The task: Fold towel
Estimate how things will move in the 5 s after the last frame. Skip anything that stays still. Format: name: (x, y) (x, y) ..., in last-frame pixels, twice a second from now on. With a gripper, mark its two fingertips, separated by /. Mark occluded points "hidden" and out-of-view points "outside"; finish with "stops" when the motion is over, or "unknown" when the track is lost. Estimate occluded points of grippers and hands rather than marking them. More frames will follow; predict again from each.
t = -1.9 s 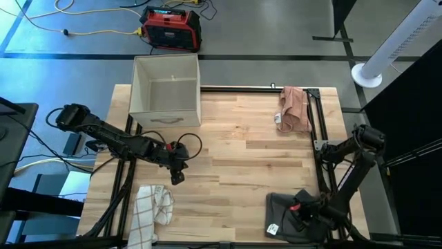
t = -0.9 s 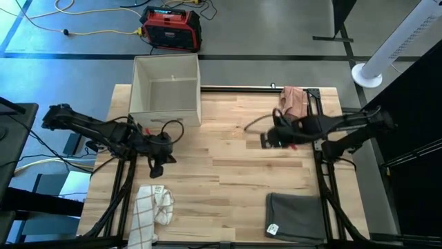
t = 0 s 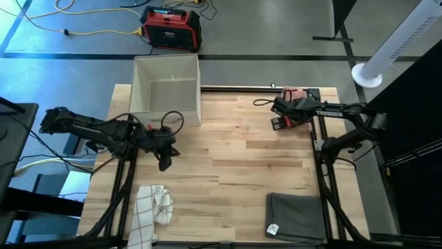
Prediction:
pink checked towel: (294, 111) (267, 119) (241, 126) (238, 162) (242, 170) (243, 170) (243, 169) (243, 168) (230, 155) (235, 159) (246, 169)
left gripper: (180, 154)/(178, 151) (181, 150)/(178, 147) (181, 145)/(179, 143) (182, 143)/(180, 141) (182, 142)/(180, 140) (186, 152)/(184, 149) (186, 161)/(184, 158) (183, 161)/(181, 158) (184, 155)/(182, 153) (190, 155)/(188, 152) (196, 155)/(194, 152)
right gripper: (284, 122)/(282, 119) (268, 115)/(267, 113) (251, 109)/(251, 106) (257, 140)/(257, 138) (273, 154)/(272, 152) (258, 156)/(255, 149) (233, 160)/(229, 154) (222, 156)/(220, 154) (236, 147)/(236, 145) (254, 161)/(251, 158) (271, 181)/(266, 176)

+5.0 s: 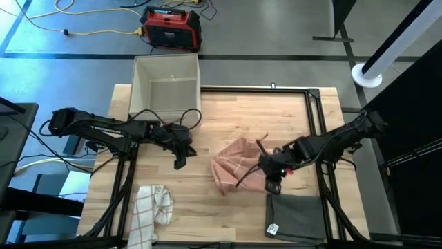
pink checked towel: (246, 169) (246, 169) (247, 169) (247, 169) (247, 169) (247, 169) (244, 164) (242, 163) (240, 165) (237, 166) (227, 139)
left gripper: (196, 155)/(194, 152) (202, 157)/(200, 152) (216, 152)/(216, 146) (240, 149)/(242, 140) (245, 146)/(249, 137) (240, 145)/(242, 142) (230, 136)/(232, 134) (215, 143)/(218, 141) (200, 159)/(203, 156) (195, 156)/(198, 153) (179, 115)/(181, 113)
right gripper: (271, 181)/(266, 176) (259, 158)/(255, 154) (263, 158)/(257, 152) (274, 172)/(270, 165) (278, 178)/(274, 174) (278, 177)/(274, 174) (277, 164)/(272, 159) (269, 155)/(265, 149) (255, 153)/(252, 148) (246, 153)/(245, 150) (256, 116)/(255, 113)

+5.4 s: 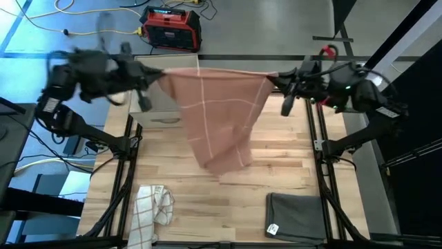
pink checked towel: (218, 113) (226, 128) (235, 144) (238, 149) (235, 136) (202, 113) (194, 140) (207, 166) (206, 172) (206, 175) (206, 176)
left gripper: (164, 75)/(164, 73) (180, 99)/(181, 97) (196, 123)/(197, 121) (202, 133)/(204, 131) (195, 124)/(196, 122) (120, 82)/(120, 80) (125, 105)/(125, 103) (158, 144)/(160, 142) (163, 162)/(165, 159) (161, 169)/(163, 167) (161, 172)/(163, 170)
right gripper: (267, 78)/(267, 76) (271, 107)/(271, 105) (275, 136)/(274, 134) (273, 143)/(272, 141) (263, 120)/(262, 118) (271, 94)/(271, 92) (255, 128)/(255, 126) (251, 157)/(248, 154) (246, 180)/(241, 175) (250, 198)/(245, 192) (248, 198)/(244, 193)

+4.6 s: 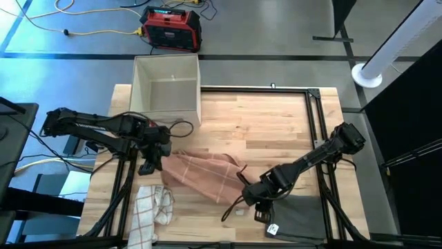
pink checked towel: (206, 176) (206, 176) (206, 176) (209, 174) (214, 172) (215, 172) (215, 172) (215, 172) (215, 171) (215, 171) (214, 167)
left gripper: (160, 170)/(162, 168) (162, 172)/(164, 170) (162, 172)/(164, 170) (167, 168)/(170, 165) (175, 165)/(180, 161) (178, 165)/(185, 163) (174, 164)/(182, 162) (165, 161)/(175, 158) (170, 161)/(177, 159) (176, 162)/(180, 159) (166, 154)/(167, 152)
right gripper: (251, 201)/(246, 196) (247, 197)/(243, 192) (246, 196)/(244, 193) (254, 184)/(253, 182) (271, 169)/(270, 167) (275, 165)/(273, 163) (274, 164)/(272, 162) (274, 164)/(272, 162) (270, 162)/(269, 160) (267, 160)/(266, 158) (273, 160)/(272, 157)

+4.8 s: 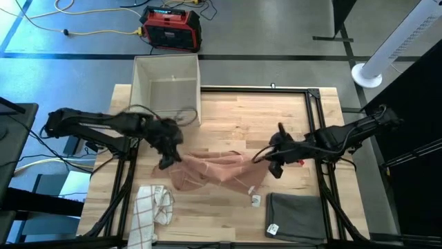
pink checked towel: (215, 171) (212, 162) (209, 153) (206, 146) (221, 157) (232, 165) (231, 165) (229, 177) (228, 191) stops
left gripper: (179, 162)/(181, 160) (146, 142)/(147, 139) (112, 121)/(113, 119) (81, 102)/(82, 99) (129, 90)/(129, 88) (178, 96)/(178, 94) (187, 98)/(188, 96) (185, 128)/(186, 126) (181, 165)/(183, 163) (173, 191)/(175, 189) (170, 202)/(172, 200)
right gripper: (264, 158)/(264, 156) (286, 161)/(285, 159) (307, 164)/(307, 162) (323, 157)/(323, 154) (306, 107)/(306, 104) (293, 95)/(293, 93) (292, 108)/(291, 106) (283, 143)/(282, 141) (273, 182)/(272, 180) (273, 210)/(271, 208) (275, 215)/(272, 213)

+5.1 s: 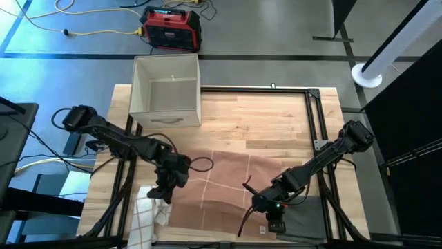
pink checked towel: (227, 192) (227, 192) (226, 192) (226, 192) (226, 178) stops
left gripper: (169, 203)/(171, 201) (166, 205)/(172, 201) (178, 179)/(184, 174) (181, 158)/(188, 154) (182, 147)/(185, 145) (181, 149)/(186, 148) (181, 151)/(187, 151) (180, 152)/(188, 153) stops
right gripper: (275, 216)/(273, 214) (280, 217)/(273, 214) (274, 190)/(267, 187) (271, 172)/(267, 168) (264, 151)/(261, 149) (269, 149)/(265, 146) (273, 147)/(268, 144) (277, 146)/(272, 142) (278, 145)/(272, 141) (272, 146)/(266, 142) (273, 145)/(267, 141)

